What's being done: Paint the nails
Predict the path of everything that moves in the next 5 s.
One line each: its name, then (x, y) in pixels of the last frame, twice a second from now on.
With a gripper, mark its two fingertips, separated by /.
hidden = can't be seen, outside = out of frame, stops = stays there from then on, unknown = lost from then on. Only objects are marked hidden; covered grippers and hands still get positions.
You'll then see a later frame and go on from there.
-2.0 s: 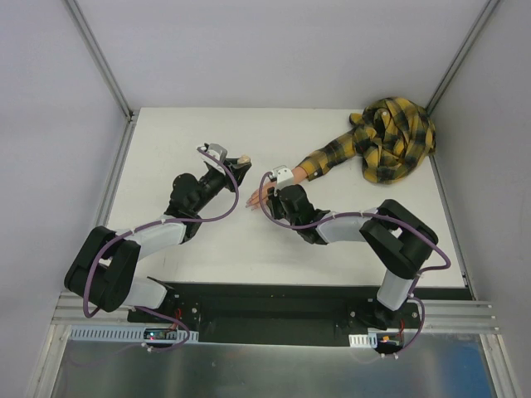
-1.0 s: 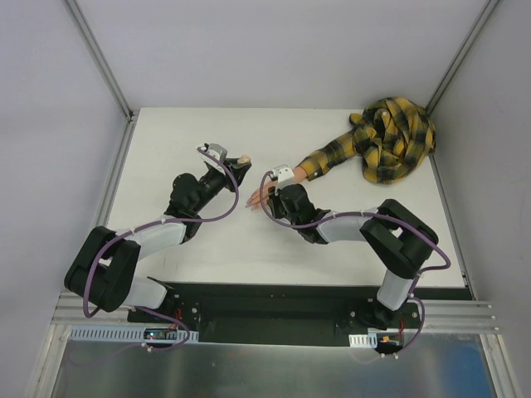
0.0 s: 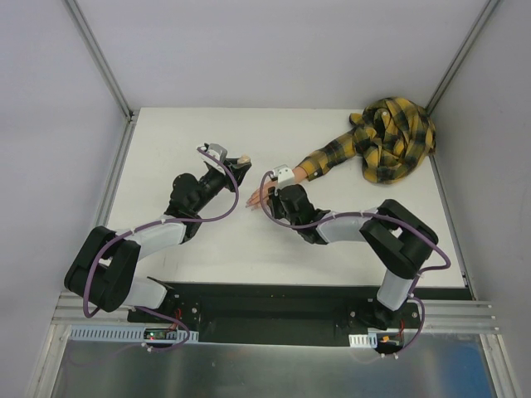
beige nail polish bottle: (244, 160) (244, 160) (244, 160) (244, 160) (246, 162) (252, 183) (256, 214) (256, 232) stops
robot's left gripper: (245, 159)/(250, 162) (245, 159)/(250, 162) (245, 159)/(250, 162) (245, 159)/(250, 162) (247, 160)/(251, 163) (266, 180)/(269, 184) (260, 214)/(262, 221) (258, 230)/(260, 237) stops
robot's right gripper: (269, 201)/(273, 199) (269, 200)/(273, 199) (273, 201)/(276, 199) (270, 203)/(273, 202) (275, 199)/(279, 198) (299, 213)/(303, 212) (317, 227)/(321, 225) (290, 218)/(293, 215) (265, 227)/(267, 223) (262, 224)/(265, 221) (263, 221)/(266, 218)

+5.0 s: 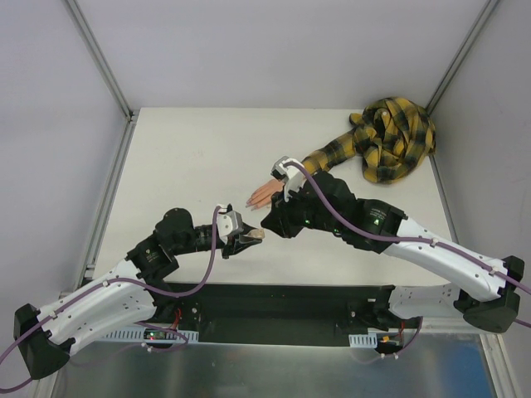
beige nail polish bottle: (256, 235) (256, 235) (256, 235) (256, 235) (253, 237) (251, 239) (257, 249) (260, 260) (259, 259) (254, 251) (242, 236)
robot's left gripper: (260, 232)/(262, 239) (261, 233)/(262, 240) (261, 233)/(262, 240) (260, 233)/(262, 240) (260, 232)/(261, 240) (258, 236)/(260, 243) (266, 251)/(266, 258) (267, 260)/(266, 267) (266, 258)/(265, 265) (259, 245)/(260, 251) (242, 229)/(245, 234)
robot's right gripper: (263, 222)/(266, 218) (262, 221)/(266, 218) (261, 225)/(265, 222) (260, 225)/(263, 222) (256, 230)/(259, 227) (254, 236)/(262, 229) (268, 248)/(278, 226) (266, 259)/(267, 244) (265, 259)/(265, 251) (258, 243)/(259, 241) (243, 224)/(247, 223)

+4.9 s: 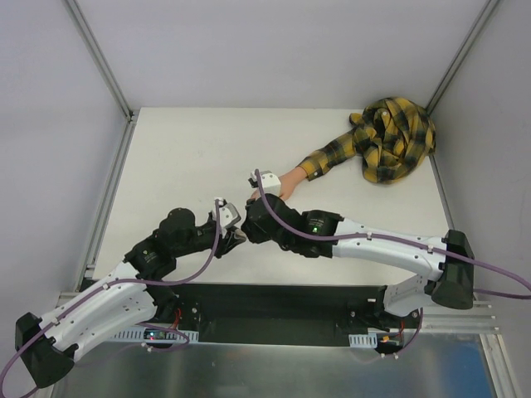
beige nail polish bottle: (240, 235) (251, 238) (257, 249) (258, 256) (257, 257) (254, 248) (250, 236) (246, 228) (252, 239) (255, 251) (253, 253)
white nail polish brush cap: hidden (261, 235) (263, 245) (263, 250) (263, 251) hidden hidden (248, 219) (256, 234) (259, 245) (256, 246)
robot's left gripper: (242, 231)/(245, 237) (253, 231)/(256, 237) (265, 252)/(263, 259) (265, 258)/(263, 264) (265, 259)/(262, 265) (263, 257)/(261, 264) (254, 233)/(255, 240) (248, 222)/(250, 228) (261, 240)/(260, 246) (262, 253)/(259, 260) (260, 254)/(258, 260)
robot's right gripper: (244, 227)/(247, 226) (246, 231)/(267, 218) (265, 263)/(268, 242) (262, 261)/(261, 243) (259, 260)/(258, 248) (257, 251)/(257, 249) (248, 229)/(250, 227) (243, 218)/(251, 216) (262, 236)/(276, 209) (257, 261)/(257, 239) (253, 249)/(253, 246)

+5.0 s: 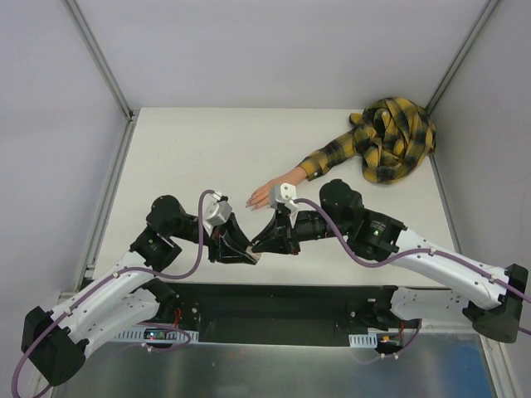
beige nail polish bottle: (253, 253) (246, 232) (253, 235) (253, 242) (251, 246) (250, 240) (249, 230) (249, 234) (250, 242) (245, 228) (250, 231)
white nail polish brush cap: (256, 246) hidden (258, 231) (258, 236) hidden hidden (251, 221) hidden hidden hidden (252, 226)
robot's left gripper: (260, 251)/(258, 257) (251, 225)/(253, 231) (258, 233)/(258, 239) (260, 246)/(257, 252) (258, 248)/(256, 254) (251, 227)/(252, 233) (251, 220)/(253, 226) (256, 238)/(255, 245) (256, 241)/(255, 247) (252, 226)/(254, 233) (256, 231)/(256, 237)
robot's right gripper: (252, 247)/(252, 244) (247, 217)/(251, 216) (259, 222)/(281, 203) (254, 256)/(255, 230) (246, 245)/(246, 241) (242, 222)/(246, 220) (251, 220)/(273, 208) (254, 242)/(260, 219) (245, 235)/(245, 233) (243, 218)/(247, 217) (255, 224)/(269, 210)

